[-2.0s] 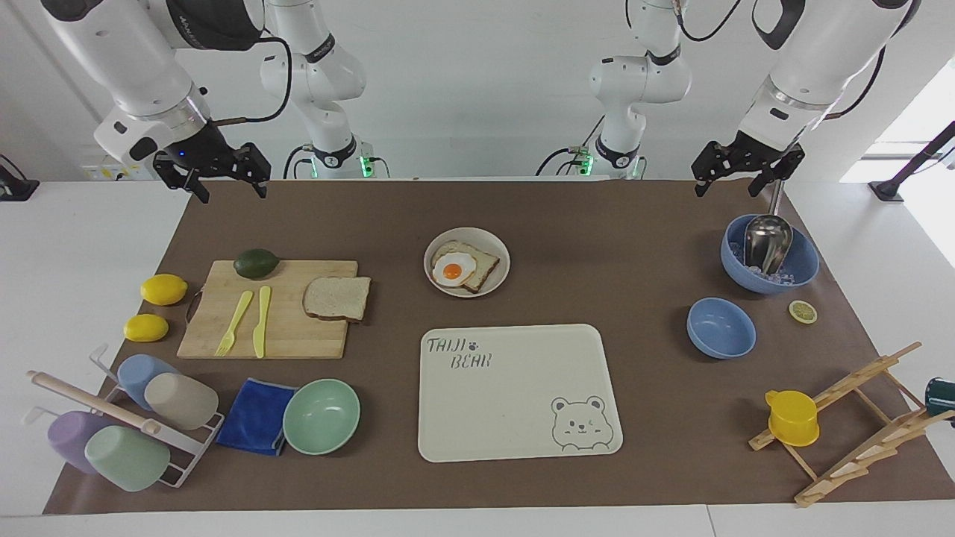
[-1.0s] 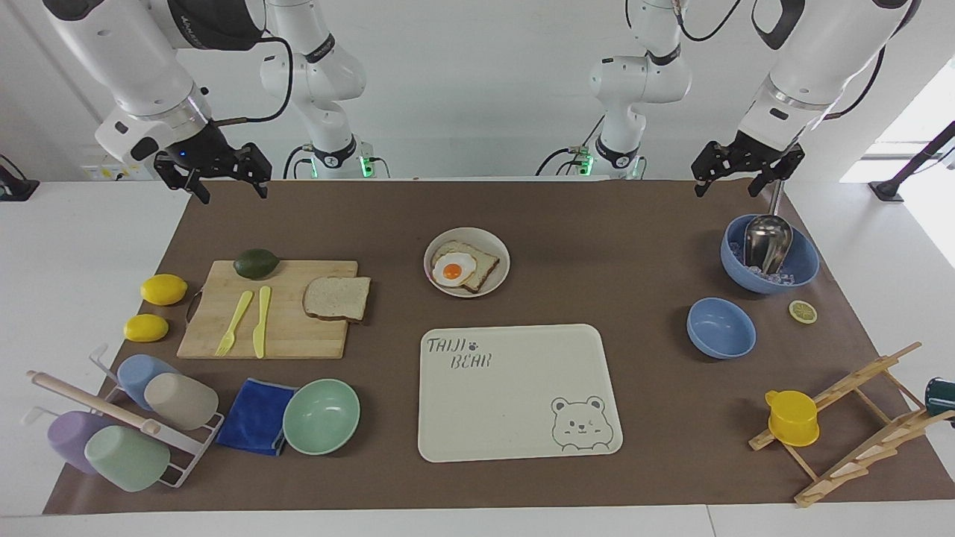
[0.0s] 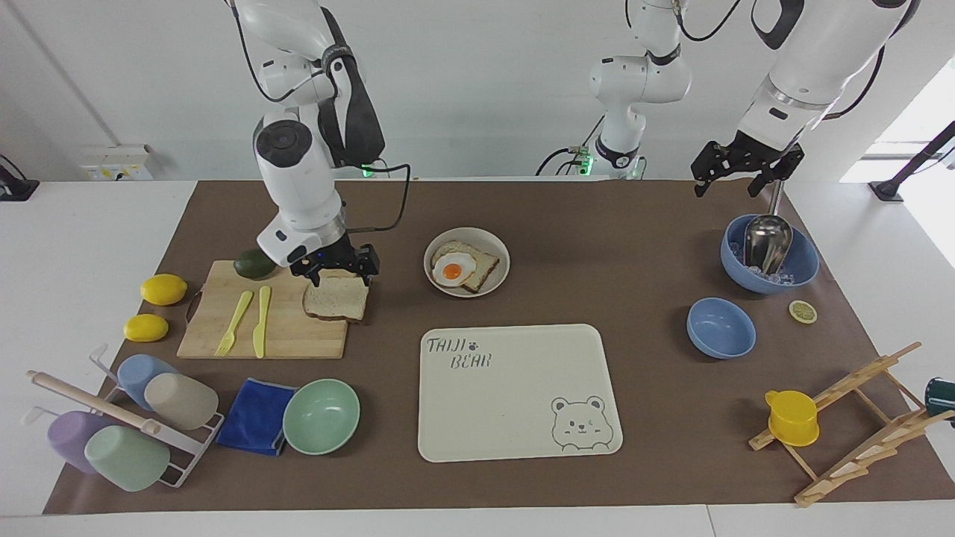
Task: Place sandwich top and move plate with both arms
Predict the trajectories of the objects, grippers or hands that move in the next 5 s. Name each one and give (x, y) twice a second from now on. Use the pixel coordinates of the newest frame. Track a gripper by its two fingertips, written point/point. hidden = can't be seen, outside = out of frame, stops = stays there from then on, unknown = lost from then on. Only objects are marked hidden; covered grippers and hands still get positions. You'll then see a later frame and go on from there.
top bread slice: (337, 298) (337, 298) (337, 298) (337, 298) (337, 299) (337, 300) (362, 287) (420, 270) (443, 267) (448, 267) (458, 264)
robot's right gripper: (320, 283)/(365, 283) (345, 296)/(387, 298) (345, 302)/(385, 307) (340, 302)/(378, 306) (340, 300)/(375, 304) (349, 299)/(364, 301) (371, 286)/(377, 286) (436, 256)/(442, 257) (461, 263)/(467, 263) (470, 264)/(475, 264) (475, 264)/(488, 263)

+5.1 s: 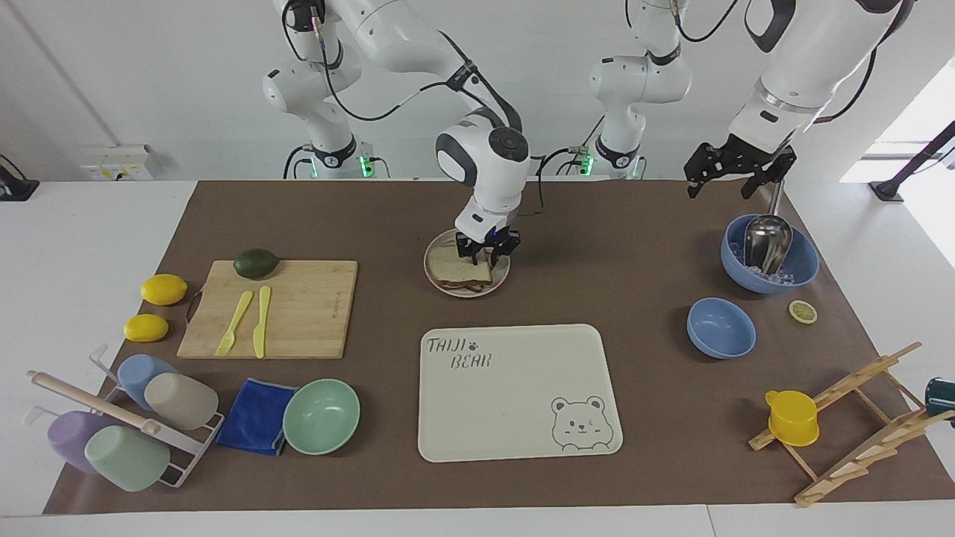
robot's left gripper: (695, 194)/(744, 194) (690, 196)/(739, 197) (650, 207)/(697, 207) (590, 221)/(633, 220) (539, 234)/(578, 233) (507, 245)/(544, 244) (493, 254)/(527, 253) (495, 258)/(522, 257) (496, 258)/(514, 259) (501, 259)/(509, 260) (503, 260)/(505, 260)
robot's right gripper: (474, 264)/(491, 263) (434, 267)/(475, 267) (347, 236)/(396, 238) (262, 208)/(315, 206) (234, 196)/(288, 195) (225, 196)/(278, 196) stops

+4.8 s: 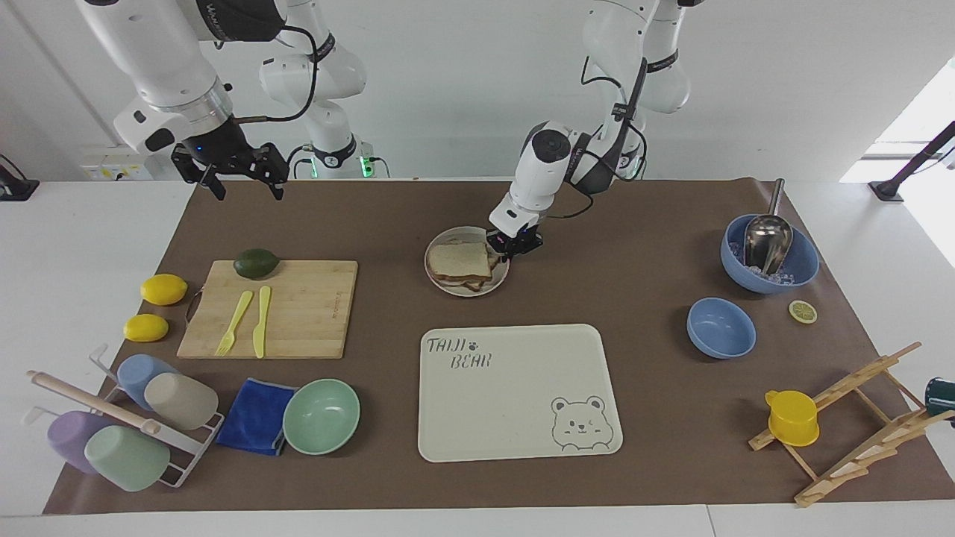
top bread slice: (460, 263) (460, 263) (455, 264) (452, 266) (465, 278) (493, 320) (506, 366) (508, 381) stops
round white plate: (467, 263) (467, 263) (464, 263) (463, 263) (475, 274) (501, 313) (513, 359) (513, 376) stops
bottom bread slice: (467, 267) (467, 267) (464, 268) (463, 269) (473, 281) (499, 321) (512, 365) (512, 380) stops
robot's left gripper: (502, 260)/(506, 260) (503, 260)/(505, 260) (501, 258)/(503, 258) (502, 258)/(504, 259) (513, 265)/(514, 265) (546, 299)/(547, 299) (558, 349)/(559, 348) (556, 360)/(557, 359) (554, 363)/(580, 359) (611, 345)/(650, 338) (658, 290)/(704, 286)

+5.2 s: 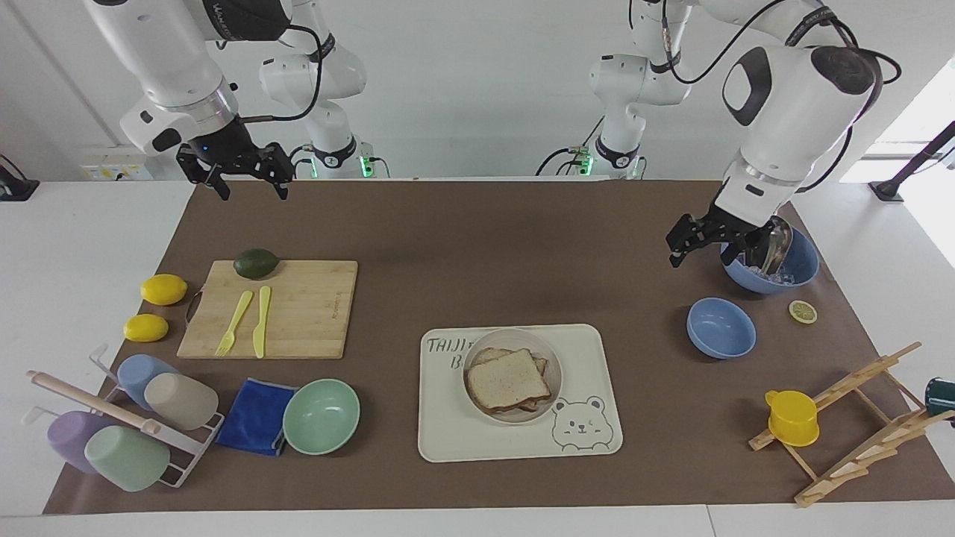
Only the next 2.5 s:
robot's left gripper: (677, 264)/(724, 261) (696, 211)/(744, 208) (700, 190)/(750, 188) (700, 191)/(751, 189) (694, 199)/(744, 198) (693, 200)/(742, 199)

